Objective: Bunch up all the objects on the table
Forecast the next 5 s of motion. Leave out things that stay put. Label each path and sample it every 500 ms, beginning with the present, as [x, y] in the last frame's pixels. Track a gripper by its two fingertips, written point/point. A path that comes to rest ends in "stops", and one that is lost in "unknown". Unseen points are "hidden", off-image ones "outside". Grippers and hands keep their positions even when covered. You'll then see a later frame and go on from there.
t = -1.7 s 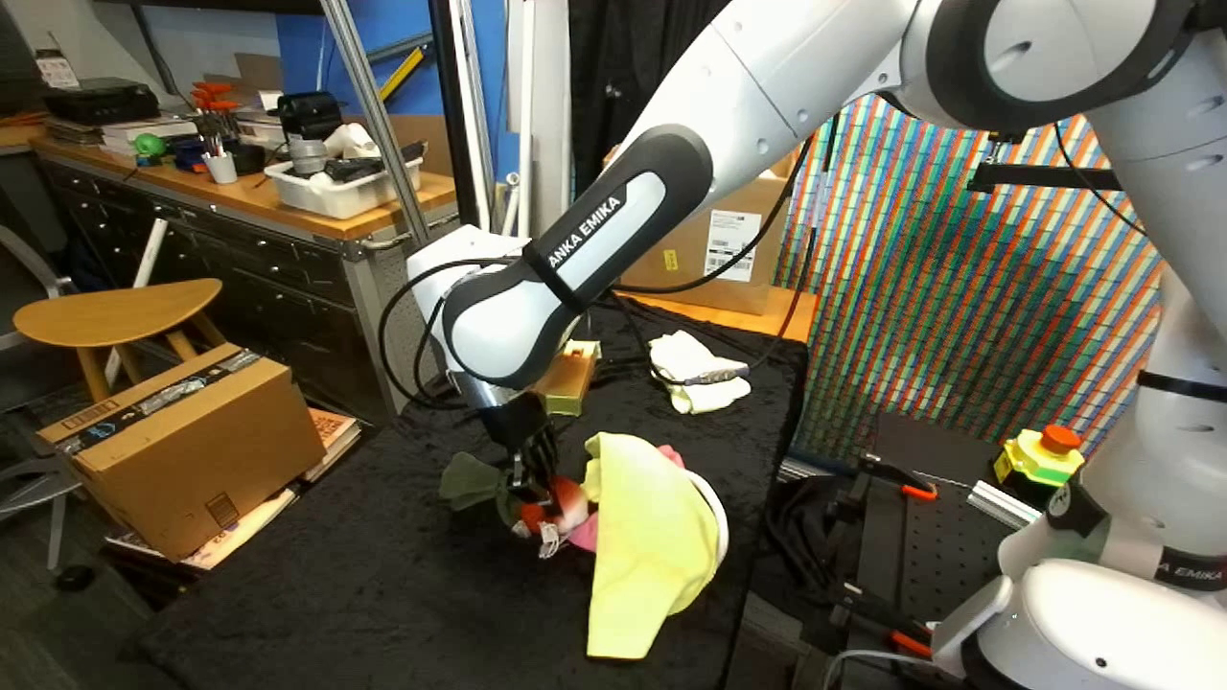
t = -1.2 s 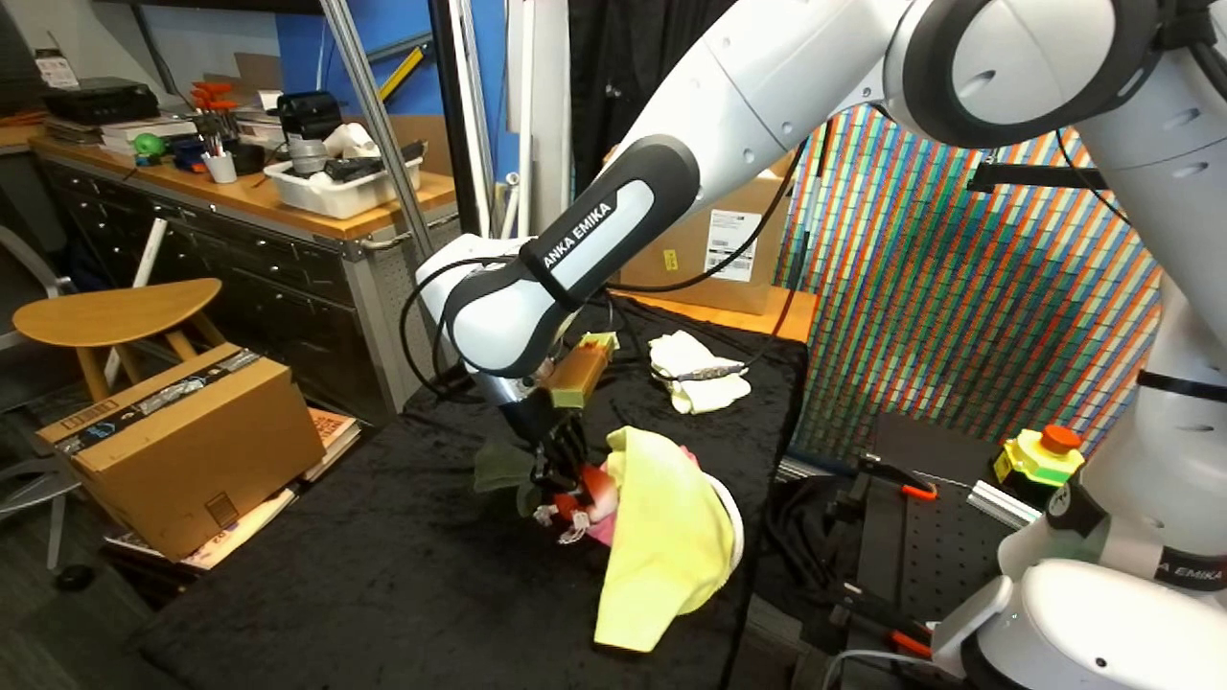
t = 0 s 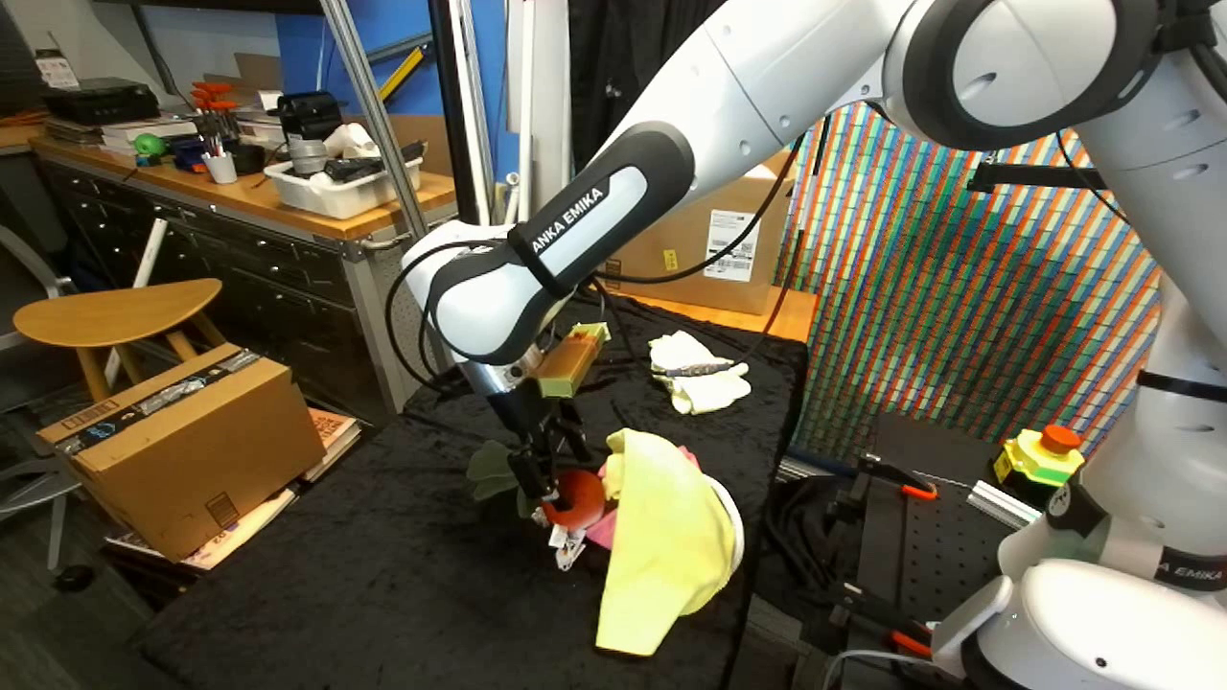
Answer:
gripper: [587, 460]/[569, 504] [581, 448]/[561, 492] [580, 394]/[547, 425] [605, 384]/[562, 403] [643, 390]/[595, 399] [667, 376]/[619, 381] [695, 368]/[647, 373] [713, 373]/[664, 378] [725, 384]/[678, 388] [726, 386]/[680, 391] [708, 388]/[687, 390]

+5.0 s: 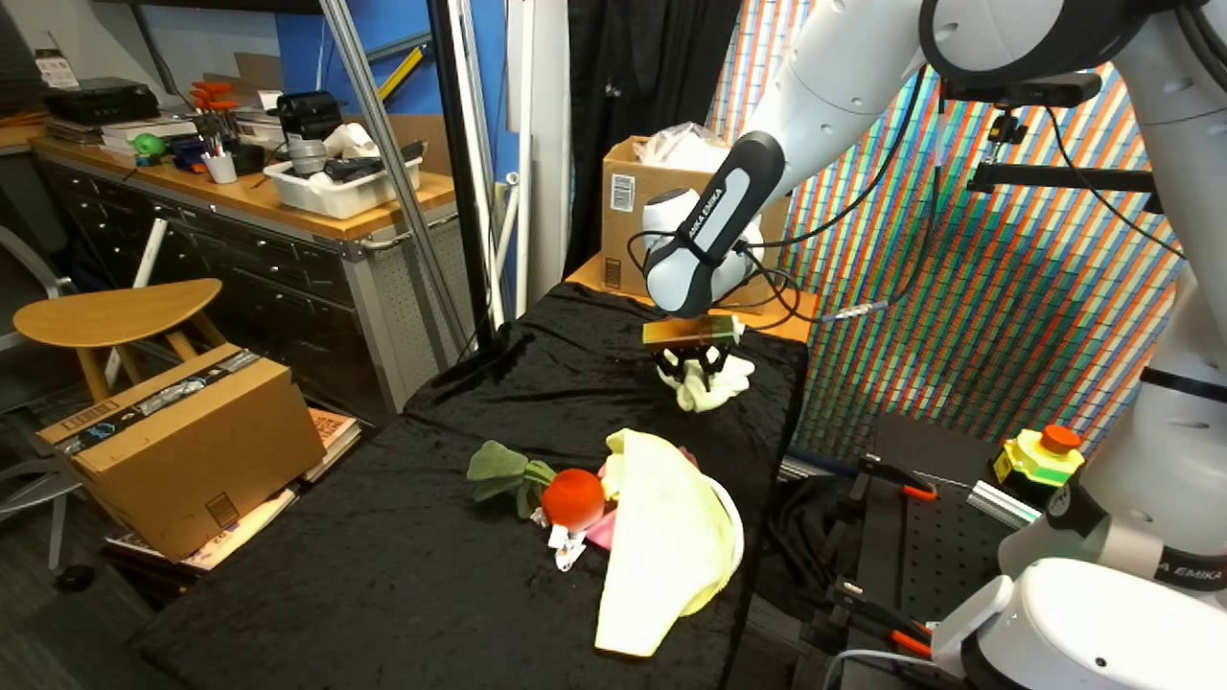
red plush radish with green leaves: [543, 491] [543, 491] [539, 491] [537, 491] [537, 491] [537, 491] [537, 492] [537, 498] [546, 505] [559, 510] [554, 516]
crumpled pale cloth: [706, 380] [695, 372] [671, 350] [634, 347] [603, 369] [576, 396] [557, 414] [548, 435] [559, 452] [579, 459] [574, 462]
gripper: [708, 388]/[687, 390] [698, 387]/[692, 387] [667, 353]/[661, 354] [637, 343]/[631, 344] [610, 385]/[605, 388] [590, 412]/[587, 417] [581, 414]/[580, 419] [566, 440]/[568, 445] [596, 455]/[599, 459] [620, 459]/[626, 464] [616, 447]/[641, 471]

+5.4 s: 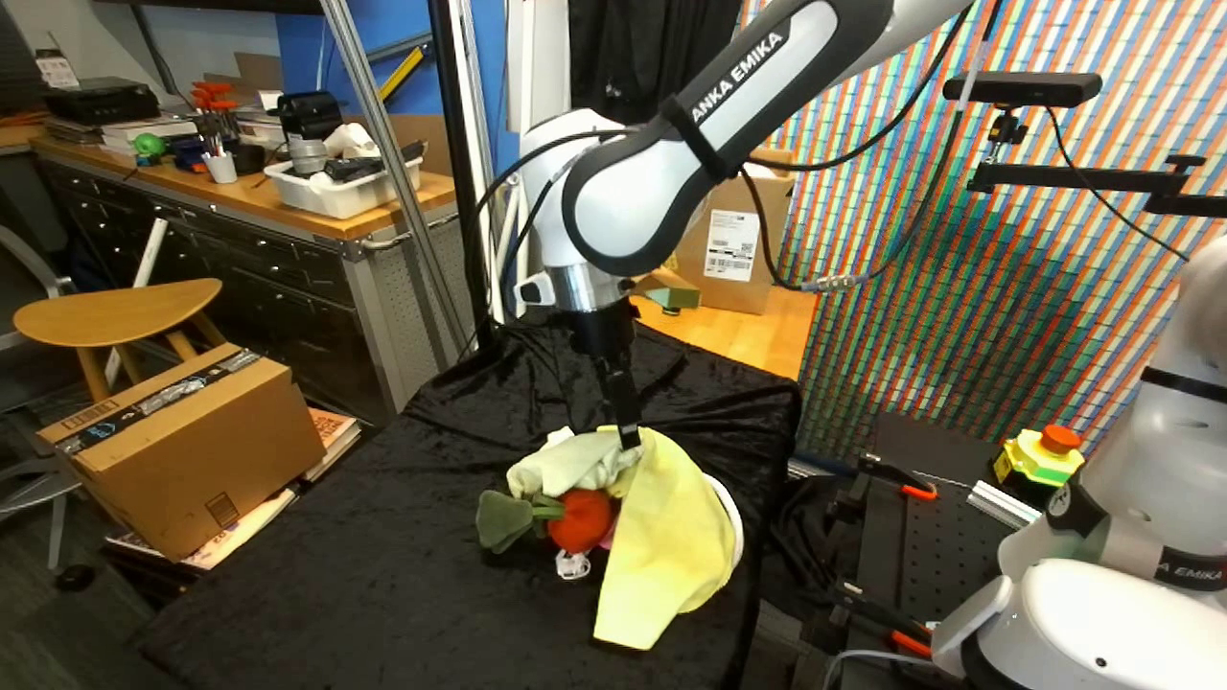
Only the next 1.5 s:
gripper: [615, 408]/[632, 443] [661, 387]/[651, 429] [760, 474]/[734, 533] [795, 442]/[758, 492]

